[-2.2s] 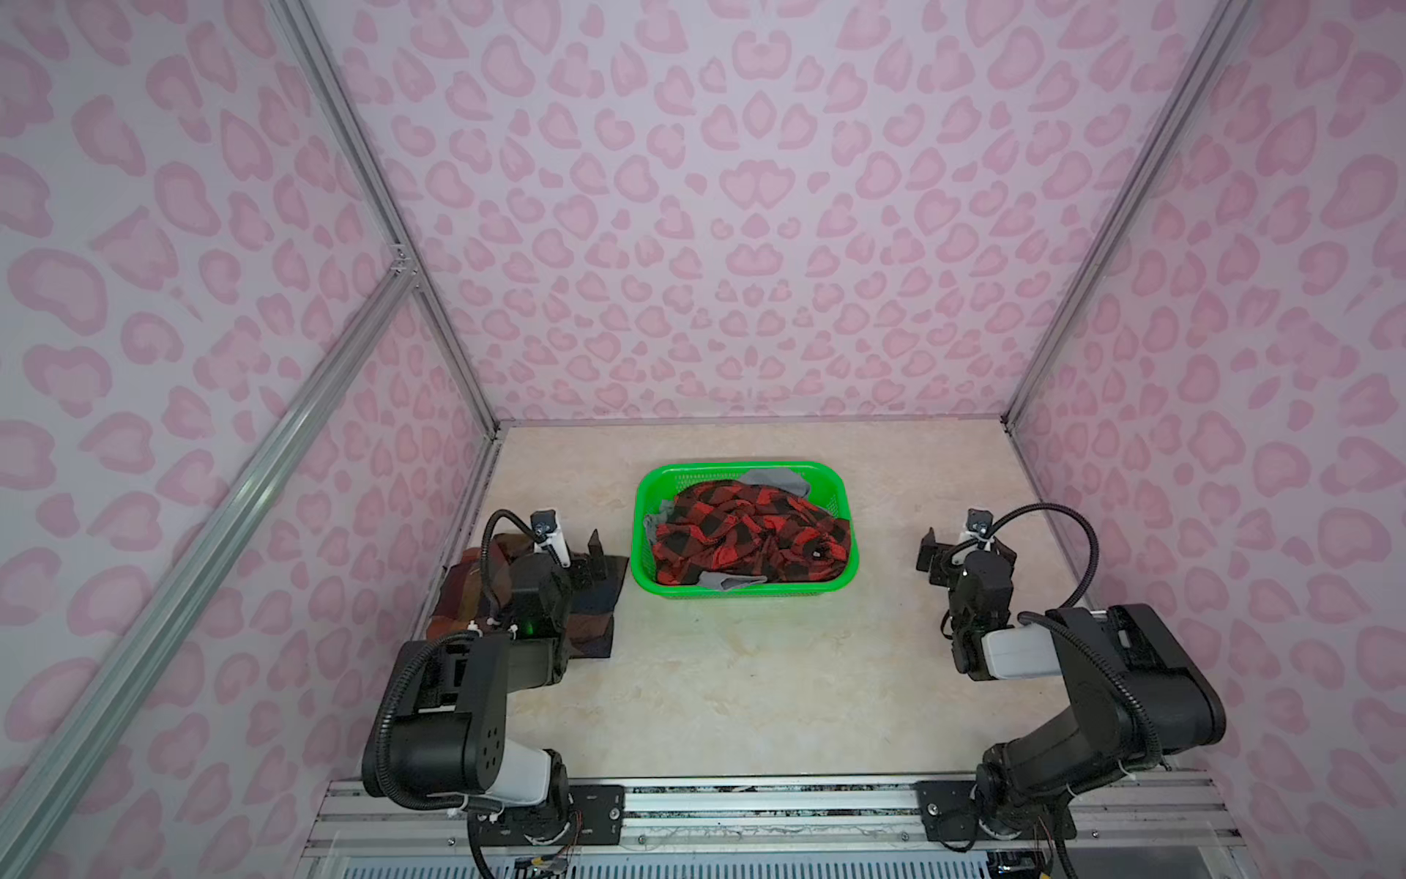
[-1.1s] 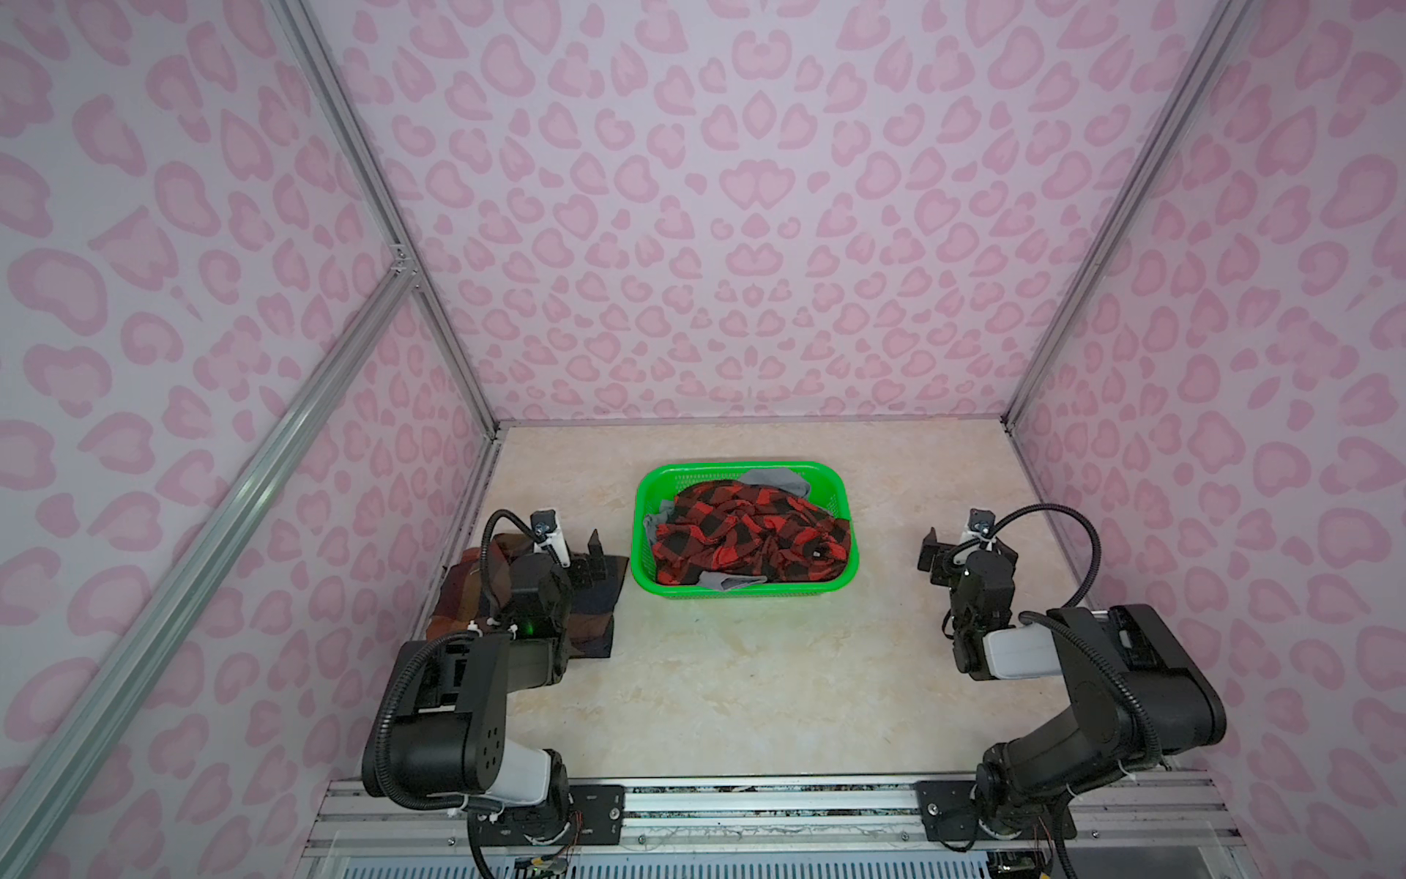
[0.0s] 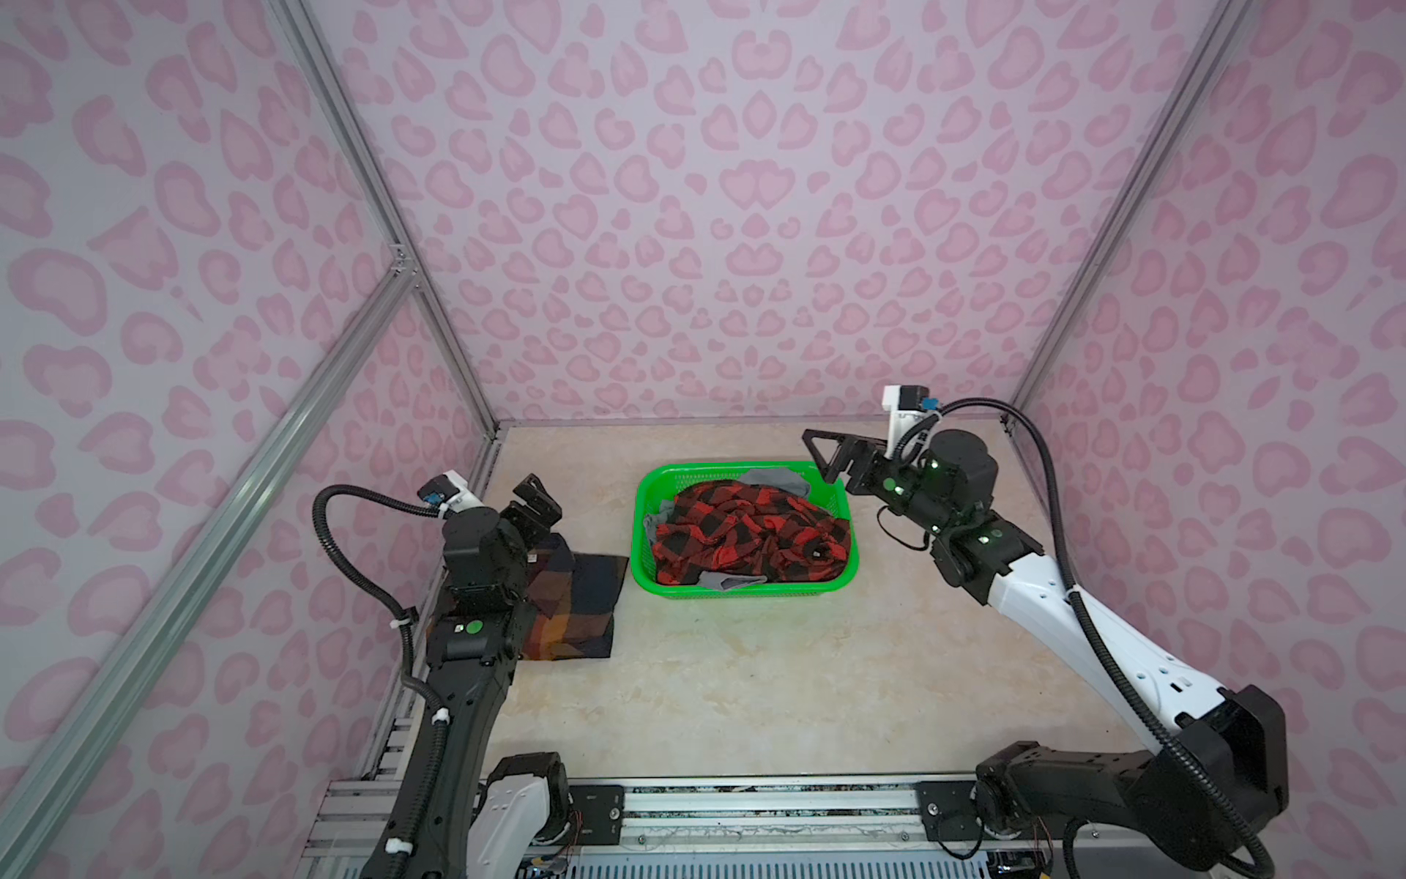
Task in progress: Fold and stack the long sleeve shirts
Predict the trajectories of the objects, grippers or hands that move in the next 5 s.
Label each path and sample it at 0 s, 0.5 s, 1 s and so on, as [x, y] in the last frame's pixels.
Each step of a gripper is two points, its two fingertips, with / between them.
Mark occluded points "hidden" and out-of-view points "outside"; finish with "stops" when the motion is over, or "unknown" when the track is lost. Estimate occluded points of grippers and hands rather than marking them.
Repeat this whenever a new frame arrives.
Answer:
red and black plaid shirt: [747, 532] [747, 532] [747, 532] [739, 523] [713, 512] [693, 535] [683, 576] [591, 586] [511, 583] [472, 581] [528, 583]
green plastic basket: [745, 530] [745, 530] [745, 530] [745, 530] [745, 530] [745, 530] [745, 530] [745, 530] [745, 530] [745, 530] [794, 515]
grey shirt: [740, 534] [740, 534] [740, 534] [740, 534] [740, 534] hidden hidden [740, 534] [740, 534] [740, 534] [785, 520]
robot's left gripper: [491, 514]/[536, 478] [510, 561]/[561, 531] [519, 567]/[570, 538] [542, 559]/[592, 536] [586, 539]/[630, 545] [624, 545]/[658, 574] [650, 557]/[650, 558] [484, 494]/[485, 494] [260, 425]/[259, 425] [335, 401]/[336, 401] [434, 447]/[436, 447]
robot's right gripper: [808, 433]/[844, 438] [710, 524]/[756, 507] [722, 540]/[736, 535] [705, 476]/[705, 476] [709, 425]/[709, 425] [692, 477]/[693, 476] [673, 523]/[673, 523] [717, 500]/[739, 479] [775, 486]/[804, 478] [744, 527]/[771, 518] [782, 524]/[806, 524]

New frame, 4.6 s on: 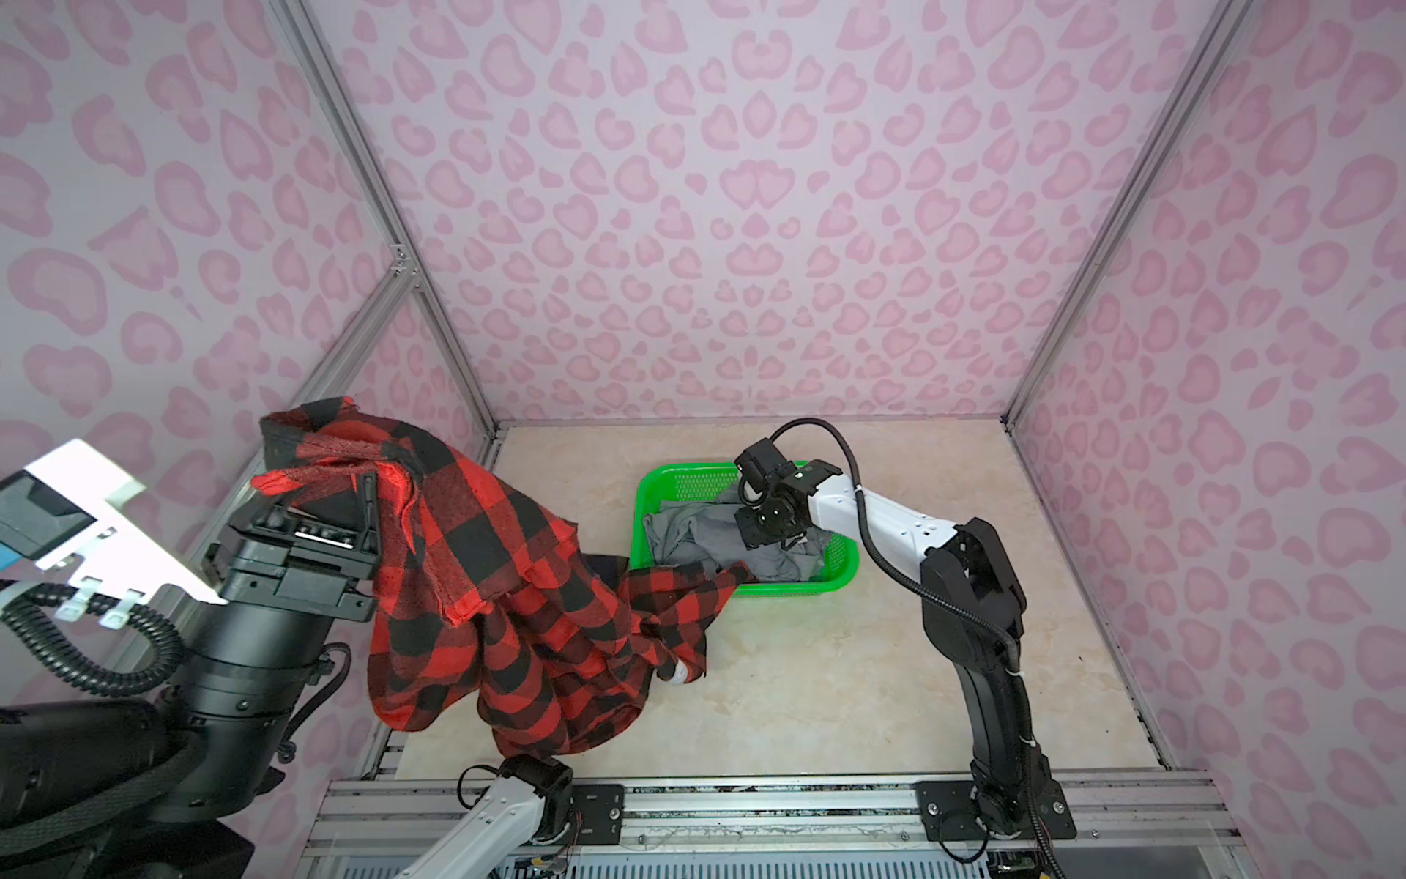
red and black plaid shirt: [501, 589] [538, 580] [555, 576] [497, 618] [547, 636] [576, 645] [586, 650] [591, 648] [595, 645] [598, 638] [604, 623]
green plastic basket: [745, 530] [812, 510] [880, 497] [908, 500] [912, 501] [920, 500] [938, 494] [969, 482] [995, 477] stops
grey shirt: [740, 534] [801, 515] [868, 502] [899, 503] [903, 503] [910, 501] [928, 494] [961, 483] [987, 479] stops
robot's left gripper: [374, 420]/[375, 420] [438, 448]/[440, 448] [427, 434]/[429, 434] [378, 438]/[380, 439] [529, 483]/[532, 483] [560, 522]/[562, 522] [571, 527]/[573, 527] [588, 520]/[589, 520] [607, 514]/[609, 514] [634, 502]/[636, 501] [683, 454]/[685, 454]
robot's right gripper: [745, 535]/[771, 528] [810, 513]/[834, 516] [926, 515]/[949, 528] [940, 511]/[963, 528] [859, 472]/[890, 480] [826, 526]/[856, 519] [836, 502]/[858, 497] [879, 467]/[900, 466] [903, 454]/[924, 454] [894, 413]/[926, 416] [808, 436]/[839, 437]

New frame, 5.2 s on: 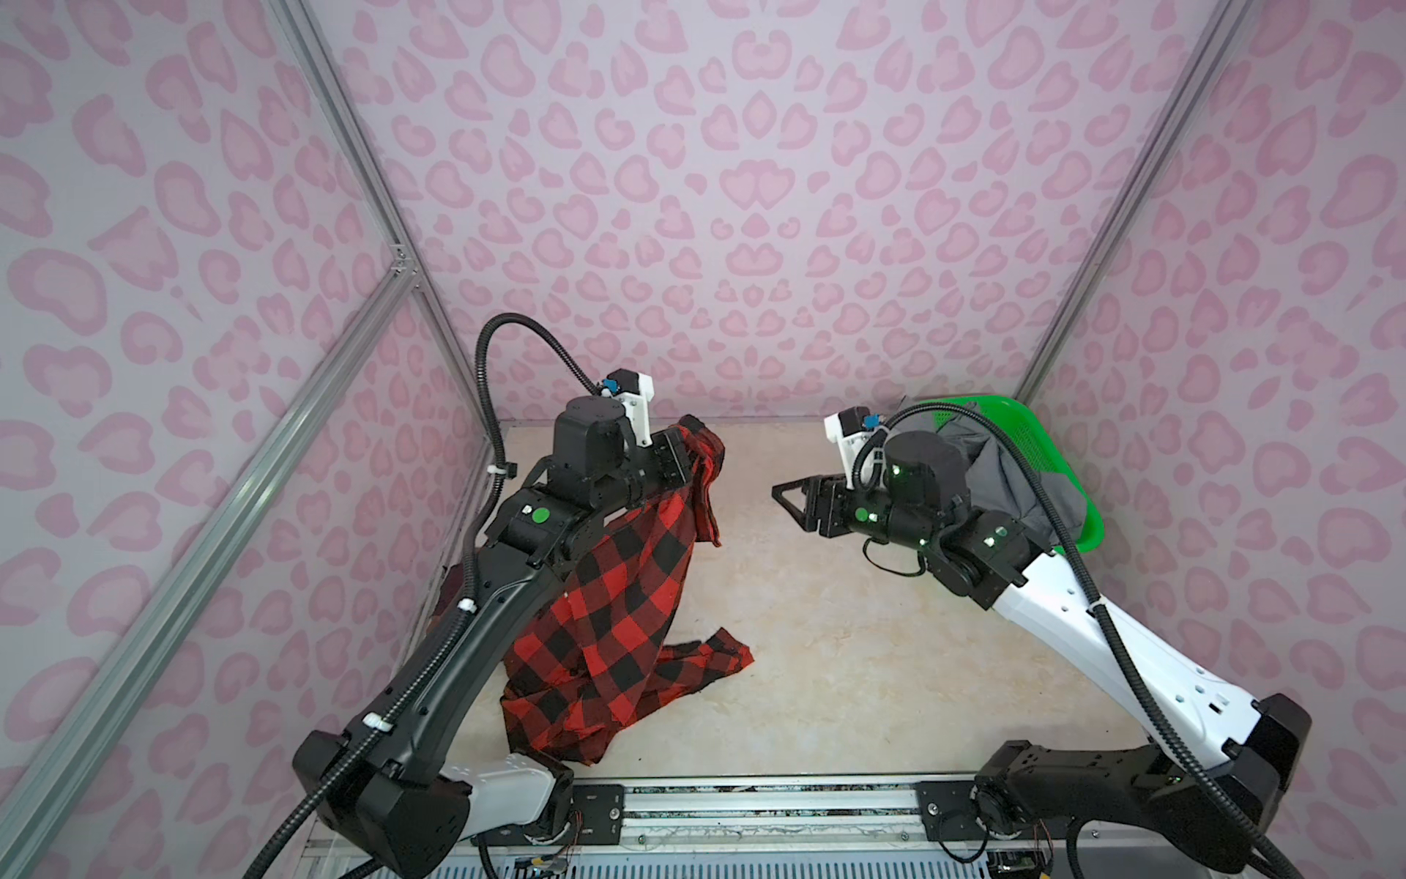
red and black plaid shirt: [611, 615] [637, 615] [650, 611] [693, 622] [728, 631] [743, 635] [743, 634] [776, 614] [833, 570] [858, 529] [880, 527]
robot's left gripper: [701, 443]/[702, 443] [755, 459]/[757, 459] [770, 458]/[772, 457] [710, 458]/[741, 451] [646, 565]/[679, 559] [633, 624]/[665, 614] [625, 656]/[656, 643] [642, 664]/[673, 653] [735, 668]/[778, 683] [802, 615]/[859, 644] [772, 563]/[818, 572]
robot's right gripper: [774, 490]/[800, 486] [727, 555]/[751, 545] [739, 552]/[745, 550] [792, 540]/[792, 540] [859, 556]/[884, 564] [775, 643]/[808, 643] [759, 654]/[762, 655] [818, 531]/[818, 531] [860, 430]/[861, 430] [898, 372]/[899, 371] [932, 368]/[932, 368]

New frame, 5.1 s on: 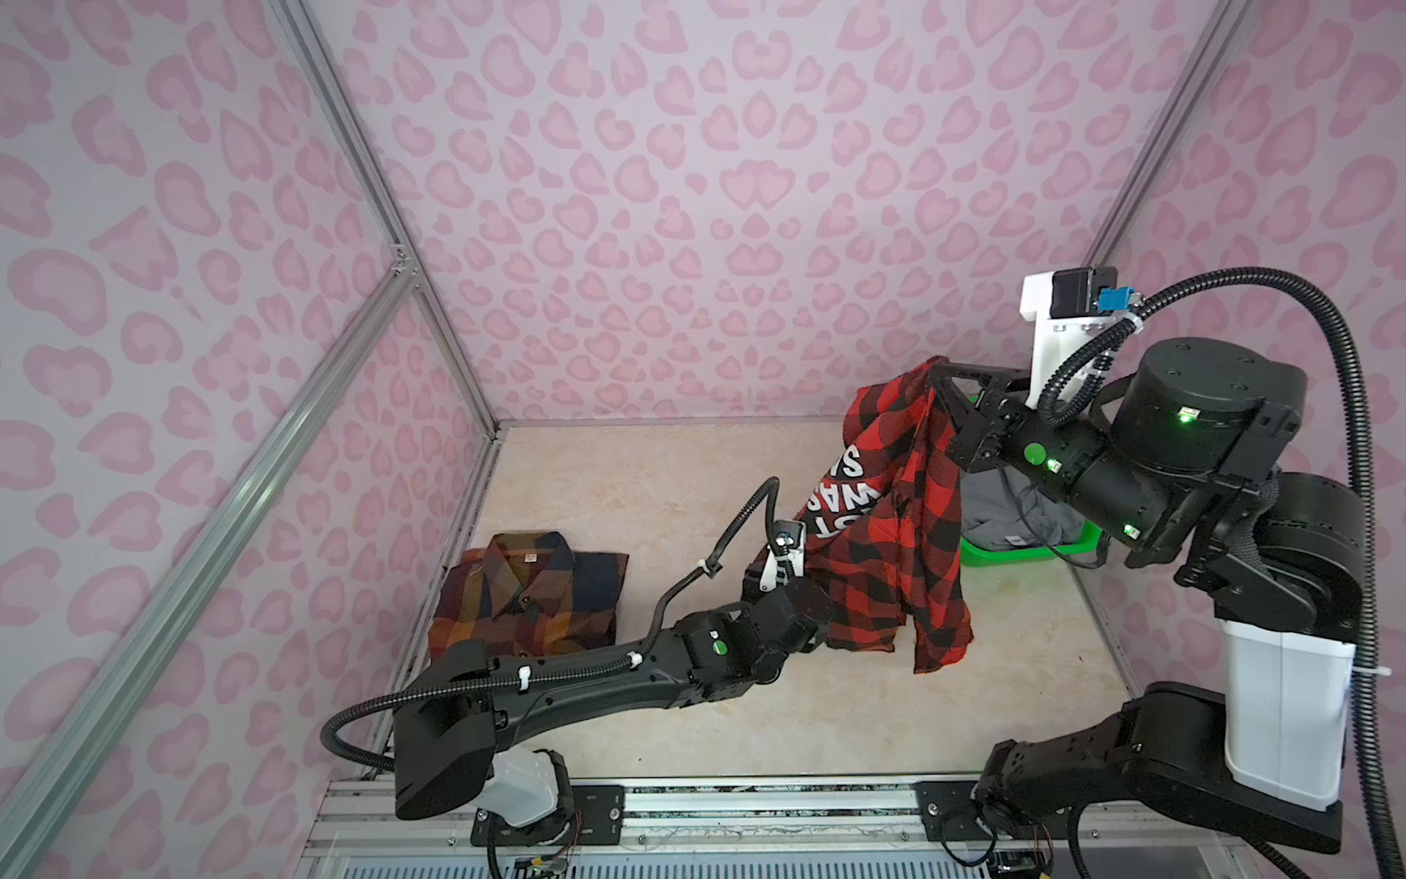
red and black plaid shirt: [883, 527] [883, 545] [879, 545] [877, 558] [866, 612] [866, 614] [860, 599] [852, 574] [843, 550] [847, 538] [861, 534]
robot's left gripper: [783, 562]/[824, 571] [817, 612]/[866, 642] [849, 626]/[878, 648] [859, 630]/[860, 630] [822, 642]/[829, 647] [794, 656]/[815, 668] [756, 652]/[783, 665] [747, 652]/[774, 665] [737, 645]/[766, 664] [803, 638]/[842, 672] [821, 576]/[872, 596]
robot's right gripper: [933, 369]/[934, 369] [938, 378]/[940, 378] [927, 385]/[928, 385] [926, 394]/[926, 394] [926, 515]/[934, 517] [890, 613]/[925, 618] [870, 691]/[899, 698] [819, 610]/[820, 610] [780, 409]/[780, 409] [819, 342]/[819, 342] [874, 329]/[875, 330]

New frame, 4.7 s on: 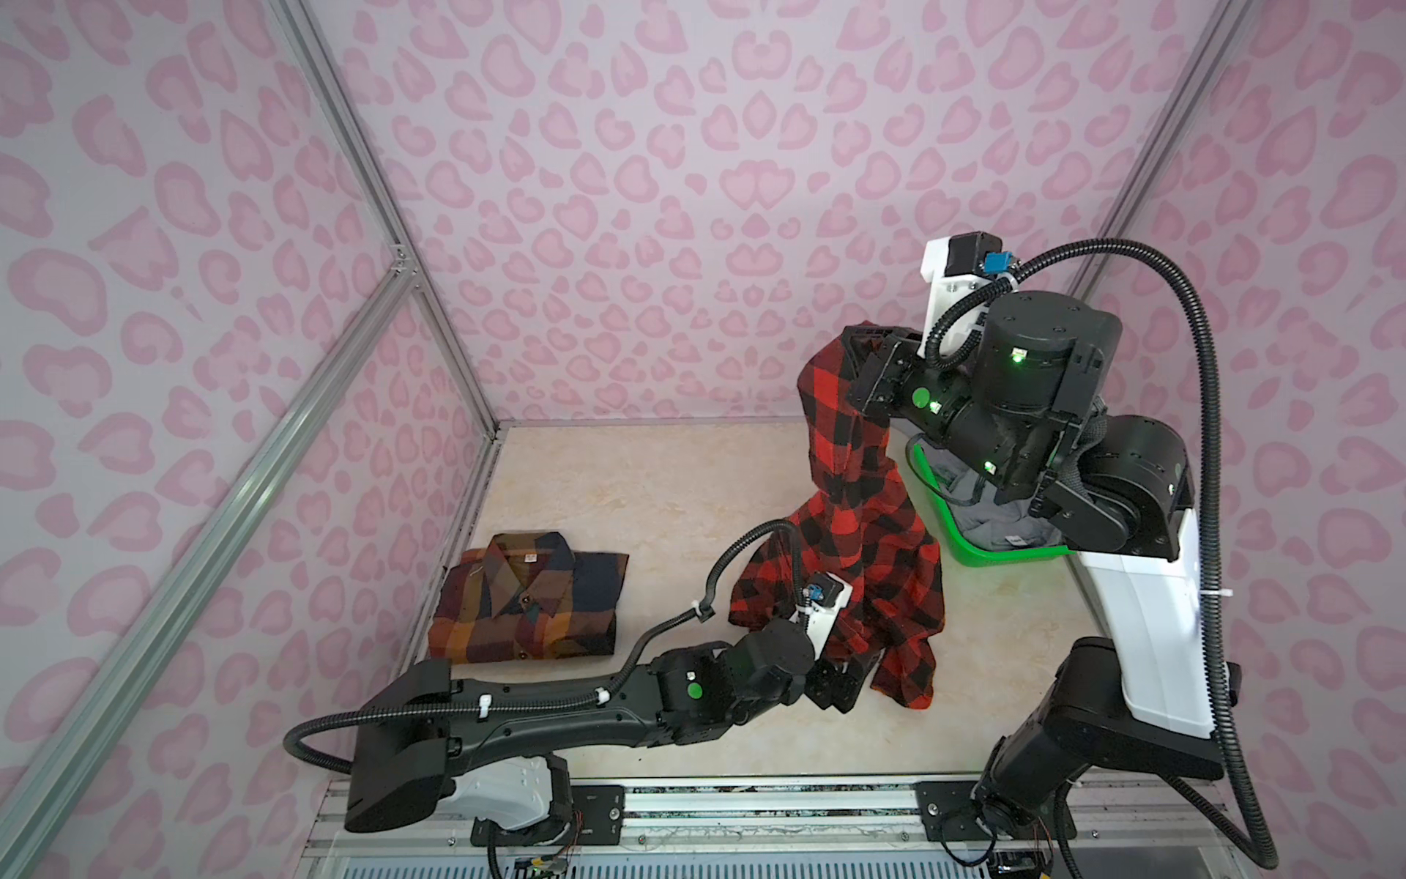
red and black plaid shirt: [852, 536] [866, 533] [835, 565] [787, 611] [725, 585] [731, 581] [736, 578] [746, 578] [827, 590] [904, 554] [908, 504]
robot's left gripper: [827, 614]/[879, 652] [825, 569]/[850, 577] [828, 564]/[829, 564] [735, 520]/[736, 520] [739, 448]/[740, 447] [757, 429]/[757, 428] [757, 435]/[758, 434] [741, 431]/[742, 430] [739, 447]/[777, 433] [756, 610]/[792, 637] [852, 654]/[897, 710]
robot's right gripper: [845, 332]/[846, 332] [890, 325]/[891, 325] [931, 347]/[932, 347] [892, 413]/[927, 427] [917, 492]/[954, 497] [770, 637]/[794, 620] [715, 600]/[737, 589] [735, 545]/[735, 545] [923, 442]/[924, 442] [981, 338]/[982, 339] [989, 286]/[991, 287]

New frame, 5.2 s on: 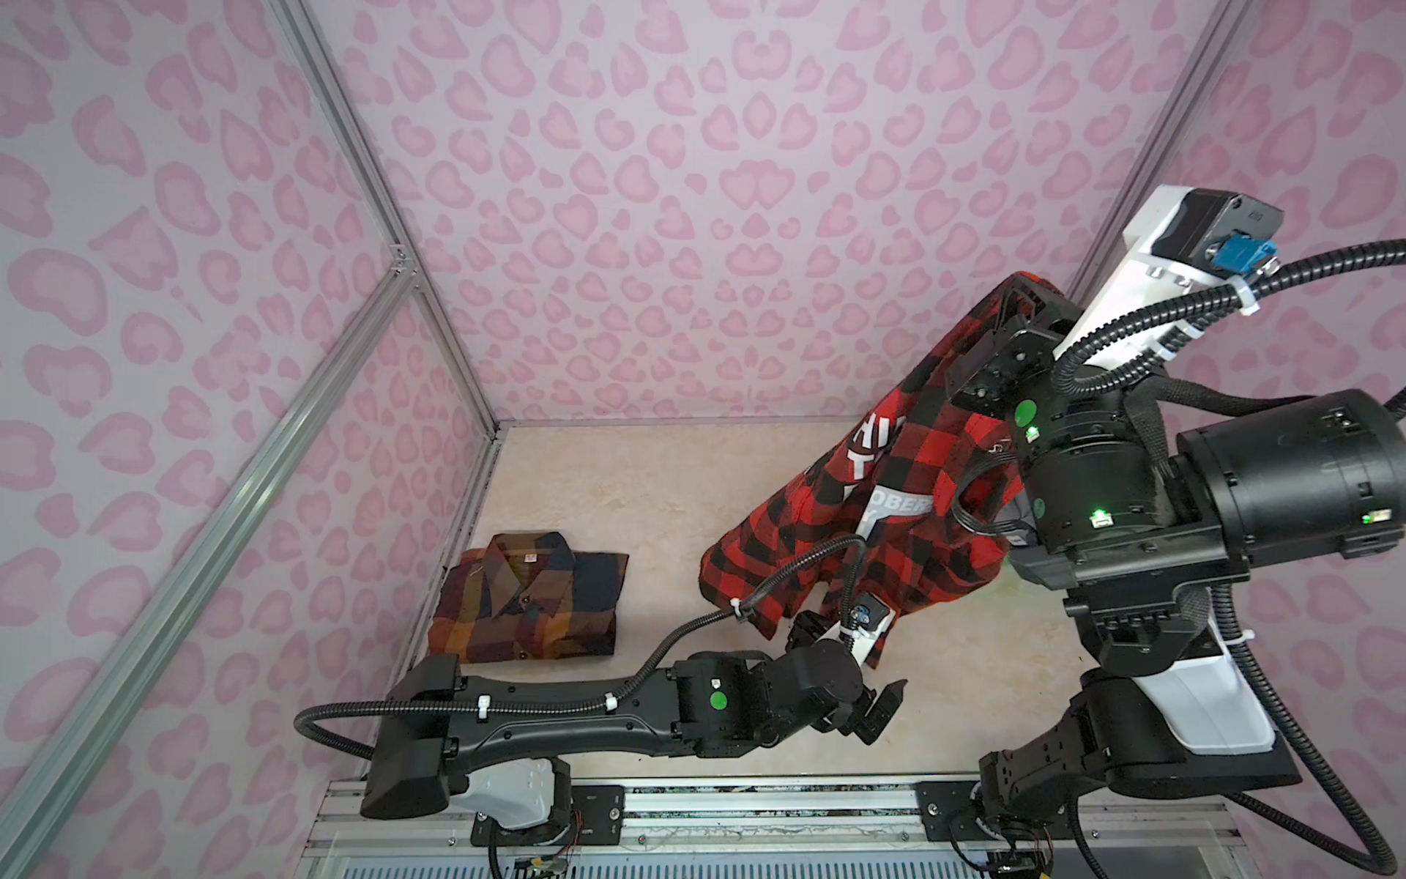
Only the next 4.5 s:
red and black plaid shirt: [905, 488] [945, 519] [971, 527] [971, 524] [961, 551] [923, 567] [879, 578] [852, 585] [861, 582] [865, 582]
robot's left gripper: [846, 628]/[904, 682] [794, 620]/[856, 648] [821, 619]/[882, 642] [822, 601]/[850, 610] [828, 603]/[829, 603] [753, 590]/[754, 590] [738, 587]/[742, 586] [755, 599]/[792, 609] [791, 641]/[829, 663] [821, 640]/[856, 660]
robot's right gripper: [1017, 282]/[1018, 282] [1054, 306]/[1055, 306] [1053, 319]/[1055, 320] [1059, 339]/[1061, 340] [1092, 369]/[1093, 370] [1083, 353]/[1084, 354] [978, 466]/[979, 466] [962, 488]/[962, 488] [969, 484]/[970, 484] [971, 482]/[972, 482]

